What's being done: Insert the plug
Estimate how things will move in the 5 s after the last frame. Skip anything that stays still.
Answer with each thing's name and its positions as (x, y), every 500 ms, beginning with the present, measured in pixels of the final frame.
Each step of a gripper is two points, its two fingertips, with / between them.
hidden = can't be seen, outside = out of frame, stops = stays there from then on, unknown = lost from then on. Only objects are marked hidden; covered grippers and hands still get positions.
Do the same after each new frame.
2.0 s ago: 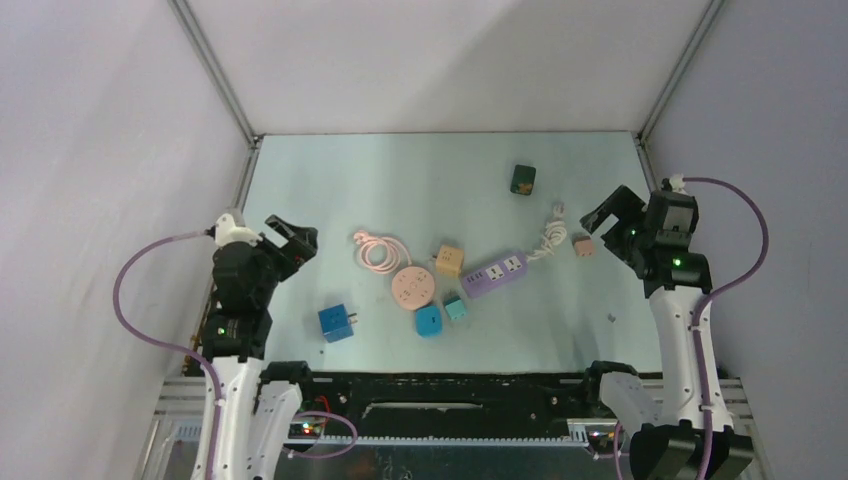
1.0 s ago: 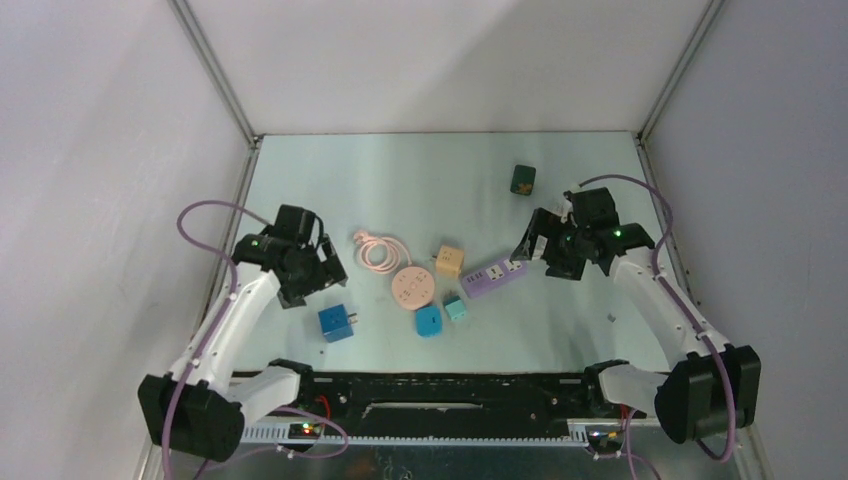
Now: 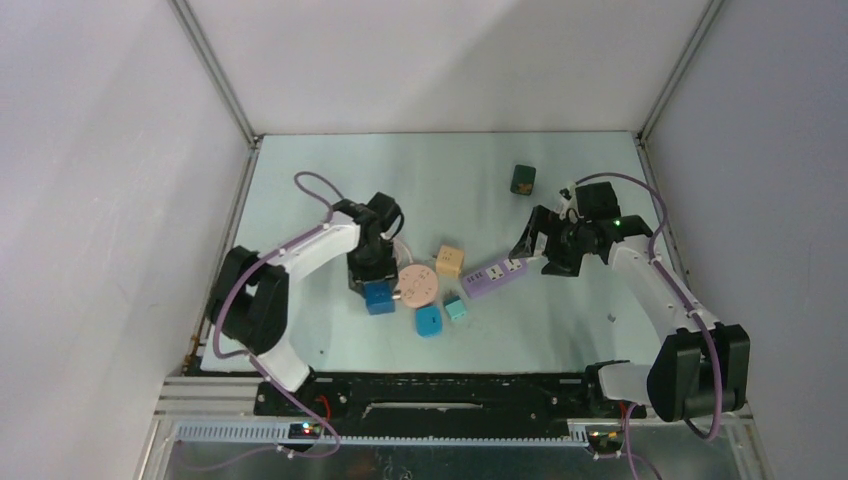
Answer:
blue cube plug adapter: (379, 297) (366, 287) hidden (396, 236) (415, 249) hidden (420, 282) (435, 282) (447, 278) (450, 282) (456, 275)
robot's left gripper: (368, 295)/(390, 291) (360, 282)/(383, 283) (365, 268)/(386, 280) (372, 231)/(393, 249) (397, 242)/(407, 268) (350, 255)/(372, 266) (378, 259)/(394, 281) (426, 267)/(426, 294) (436, 265)/(435, 292) (440, 268)/(437, 295) (441, 258)/(437, 300)
robot's right gripper: (511, 256)/(541, 270) (505, 259)/(534, 274) (497, 259)/(524, 273) (503, 236)/(526, 243) (497, 242)/(516, 238) (501, 248)/(526, 251) (487, 257)/(504, 254) (462, 275)/(466, 265) (455, 279)/(453, 268) (448, 283)/(442, 276) (448, 284)/(442, 277)

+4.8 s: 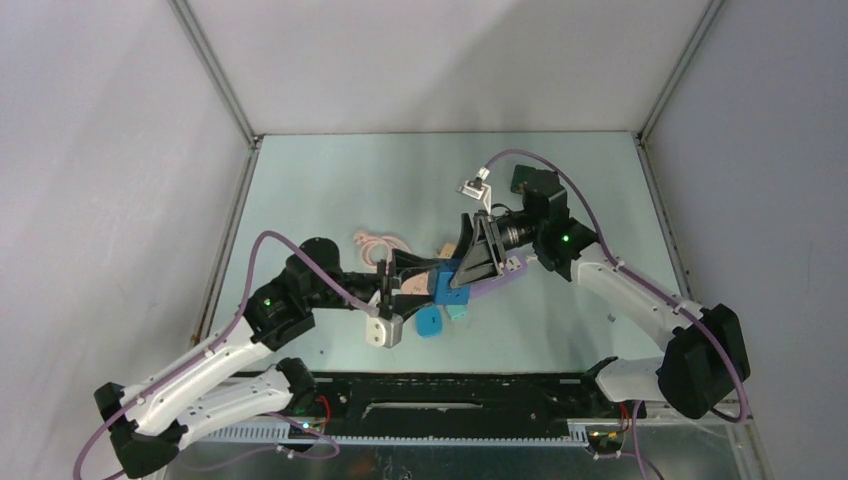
blue cube plug adapter: (450, 282) (469, 260) (502, 238) (505, 235) (501, 245) (497, 257) (495, 267) (497, 270) (496, 269) (492, 268) (488, 265)
robot's left gripper: (440, 268)/(437, 296) (433, 235)/(442, 283) (430, 223)/(456, 255) (433, 235)/(457, 261) (421, 226)/(447, 254) (437, 228)/(456, 265) (457, 245)/(465, 285) (463, 237)/(467, 282) (456, 225)/(467, 267) (454, 227)/(462, 271) (449, 239)/(455, 287)
robot's right gripper: (449, 284)/(442, 277) (464, 263)/(464, 256) (498, 239)/(511, 228) (500, 235)/(511, 229) (507, 236)/(515, 231) (500, 253)/(503, 243) (492, 277)/(496, 253) (492, 285)/(496, 253) (491, 258)/(503, 237) (493, 268)/(503, 240) (477, 281)/(482, 249)

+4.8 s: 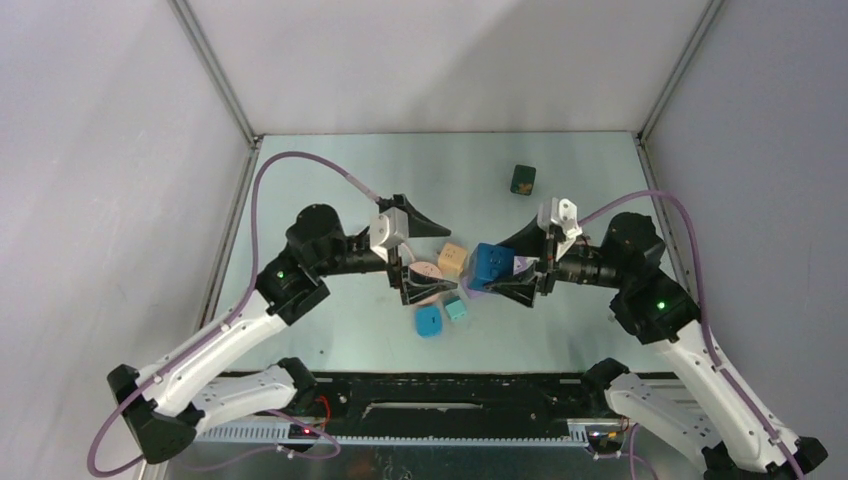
blue cube plug adapter: (490, 266) (483, 263) (479, 260) (485, 262) (488, 264) (489, 268) (490, 269) (486, 269) (466, 267) (441, 268) (425, 269)
round pink socket: (421, 282) (421, 282) (421, 282) (421, 282) (421, 282) (421, 281) (426, 286) (435, 298) stops
robot's left gripper: (452, 235)/(458, 282) (436, 241)/(446, 287) (407, 258)/(432, 277) (391, 281)/(418, 282) (400, 273)/(422, 272) (411, 262)/(419, 260) (406, 275)/(415, 271) (411, 283)/(424, 273) (383, 237)/(406, 246) (373, 250)/(397, 266) (368, 257)/(393, 267)
robot's right gripper: (483, 282)/(489, 250) (464, 280)/(468, 247) (470, 275)/(480, 246) (475, 275)/(487, 247) (479, 278)/(490, 250) (480, 281)/(491, 253) (481, 285)/(492, 257) (479, 283)/(490, 255) (459, 278)/(468, 252) (429, 284)/(439, 262) (417, 275)/(428, 252)

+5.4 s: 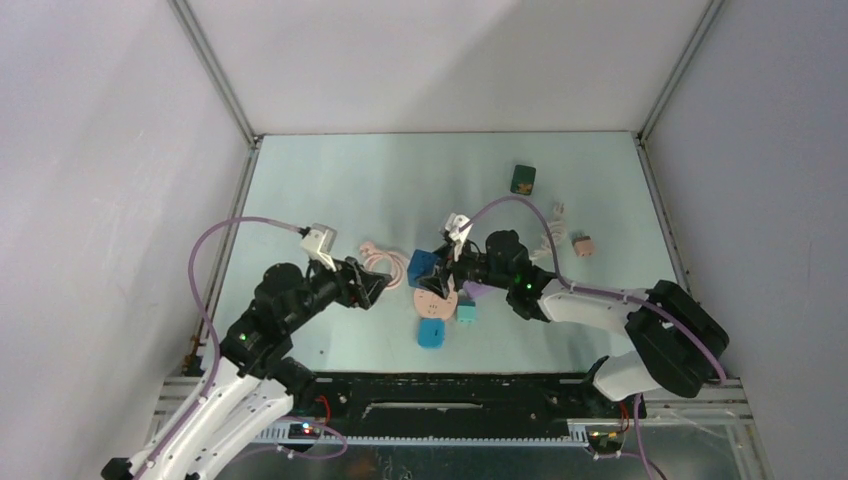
robot's right gripper: (416, 278)/(428, 257) (419, 279)/(432, 260) (425, 276)/(439, 258) (427, 280)/(440, 262) (425, 283)/(438, 264) (429, 276)/(443, 258) (423, 284)/(435, 265) (428, 279)/(441, 261) (429, 278)/(442, 260) (431, 279)/(444, 261) (436, 282)/(448, 264)

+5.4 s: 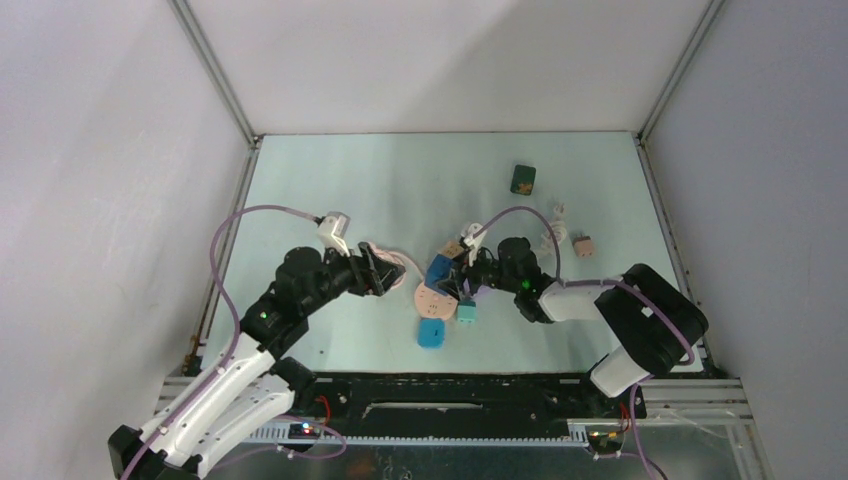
blue cube plug adapter: (441, 274) (439, 274) (433, 272) (427, 272) (422, 268) (424, 270) (428, 278) stops
round pink socket: (435, 298) (435, 298) (430, 296) (423, 294) (418, 292) (419, 293) (424, 298) stops
robot's left gripper: (380, 263)/(403, 267) (380, 263)/(403, 267) (381, 264)/(404, 267) (383, 268)/(406, 269) (383, 268)/(406, 270) (376, 263)/(399, 262) (380, 248)/(403, 246) (388, 245)/(412, 244) (393, 257)/(413, 255) (383, 276)/(406, 275) (369, 294)/(390, 292)
robot's right gripper: (435, 281)/(447, 263) (433, 283)/(444, 264) (429, 281)/(440, 263) (422, 282)/(433, 263) (417, 280)/(428, 262) (419, 282)/(430, 263) (427, 295)/(443, 271) (449, 267)/(475, 245) (470, 257)/(499, 251) (437, 275)/(462, 257) (428, 295)/(444, 266)

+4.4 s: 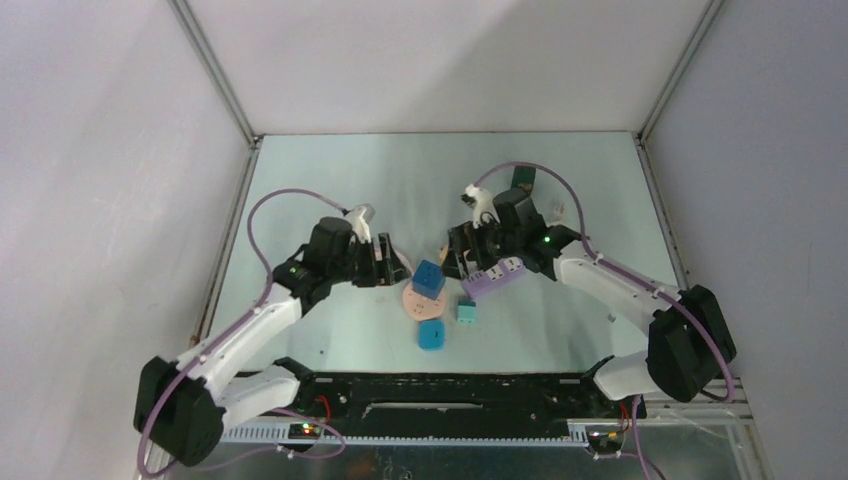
robot's left gripper: (387, 274)/(409, 273) (369, 293)/(391, 291) (375, 299)/(397, 296) (390, 279)/(410, 276) (391, 287)/(411, 284) (382, 300)/(402, 295) (392, 302)/(411, 295) (391, 305)/(411, 298) (400, 307)/(411, 302) (404, 301)/(414, 297) (406, 300)/(415, 296)
robot's right gripper: (440, 272)/(465, 258) (428, 294)/(445, 265) (427, 290)/(445, 265) (435, 268)/(456, 254) (428, 281)/(448, 263) (420, 290)/(439, 260) (423, 299)/(441, 270) (421, 297)/(437, 272) (422, 295)/(435, 275) (425, 287)/(440, 270) (419, 276)/(433, 256)

